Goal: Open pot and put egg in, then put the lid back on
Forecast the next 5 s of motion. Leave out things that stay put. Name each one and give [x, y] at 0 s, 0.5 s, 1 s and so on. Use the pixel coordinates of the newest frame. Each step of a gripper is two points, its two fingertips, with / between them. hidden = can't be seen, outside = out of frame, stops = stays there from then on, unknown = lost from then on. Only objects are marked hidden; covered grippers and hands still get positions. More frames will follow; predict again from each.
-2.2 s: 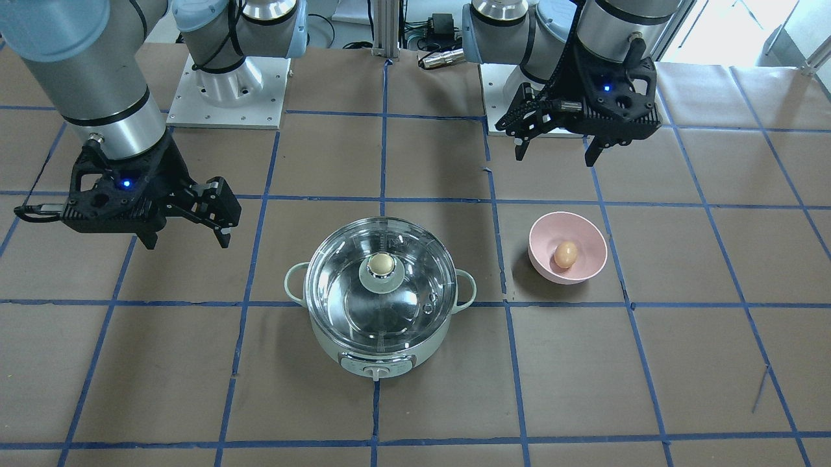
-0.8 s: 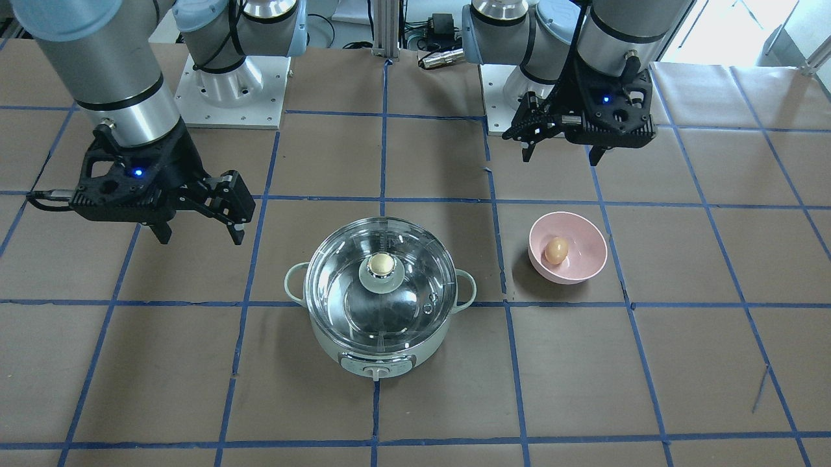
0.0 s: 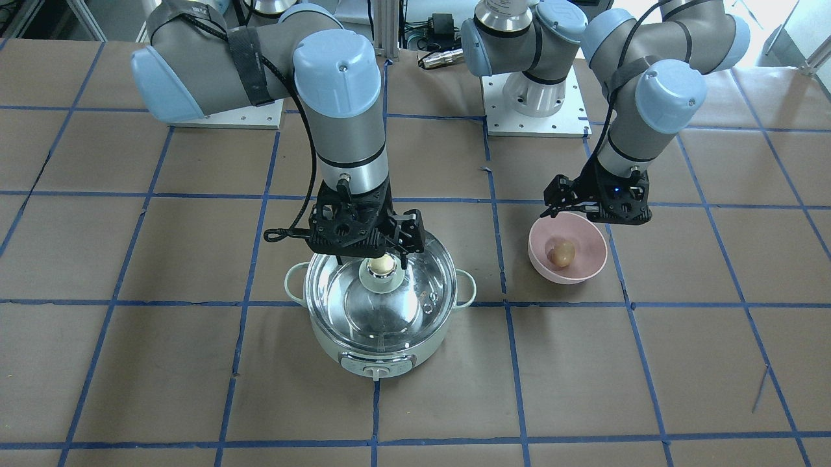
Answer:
glass pot lid: [382, 283] [380, 284] [379, 284] [378, 285] [324, 284] [252, 271] [185, 257] [184, 257] [185, 256] [191, 254] [194, 253]
brown egg: [562, 254] [561, 255] [560, 255] [558, 256] [558, 256] [560, 255] [561, 254] [561, 255] [558, 251] [551, 239] [501, 249]
robot's left gripper: [599, 216]/[553, 213] [595, 242]/[551, 239] [591, 247]/[548, 244] [586, 248]/[544, 245] [584, 248]/[542, 245] [580, 249]/[542, 246] [570, 250]/[549, 248] [570, 250]/[549, 248] [573, 250]/[551, 248] [577, 225]/[552, 223] [523, 236]/[495, 234]
robot's right gripper: [401, 267]/[343, 263] [409, 271]/[355, 267] [405, 273]/[362, 269] [395, 273]/[365, 271] [355, 269]/[323, 268] [249, 250]/[214, 249] [198, 239]/[162, 240] [195, 238]/[158, 239] [201, 238]/[164, 239] stops

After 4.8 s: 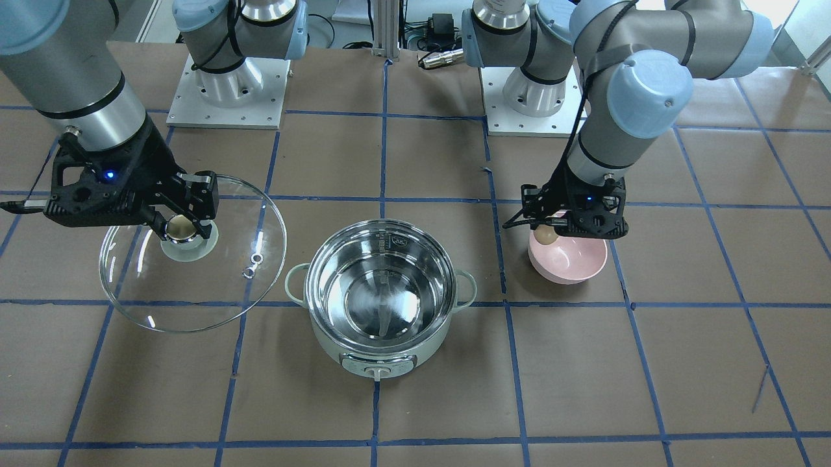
glass pot lid: [193, 253] [195, 253] [195, 253] [196, 253] [197, 253] [207, 251] [259, 259] [330, 272] [382, 284] [388, 286] [388, 288]
brown egg: [547, 233] [448, 267] [394, 292] [383, 298] stops
robot's left gripper: [559, 226]/[533, 225] [467, 257]/[438, 254] [397, 288]/[370, 284] [394, 288]/[369, 284] [404, 285]/[360, 279] [429, 259]/[374, 253] [502, 180]/[441, 174] [570, 150]/[507, 148] [581, 149]/[517, 147] stops
robot's right gripper: [206, 236]/[170, 237] [207, 236]/[171, 238] [207, 236]/[172, 238] [208, 236]/[173, 238] [210, 236]/[175, 237] [216, 235]/[181, 235] [257, 233]/[223, 232] [346, 254]/[314, 253] [401, 270]/[371, 268] stops

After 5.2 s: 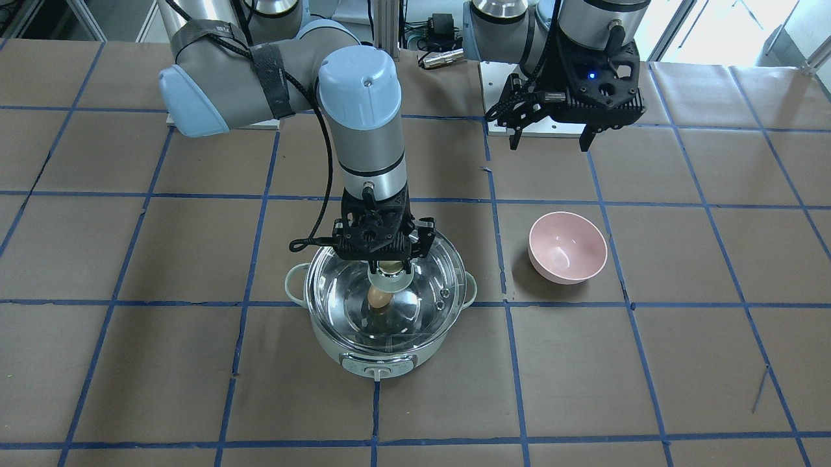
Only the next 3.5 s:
robot's right gripper: [404, 272]/[374, 272] [401, 273]/[371, 273] [399, 274]/[369, 274] [399, 273]/[369, 274] [398, 272]/[368, 272] [400, 271]/[368, 271] [399, 272]/[359, 271] [298, 265]/[240, 262]

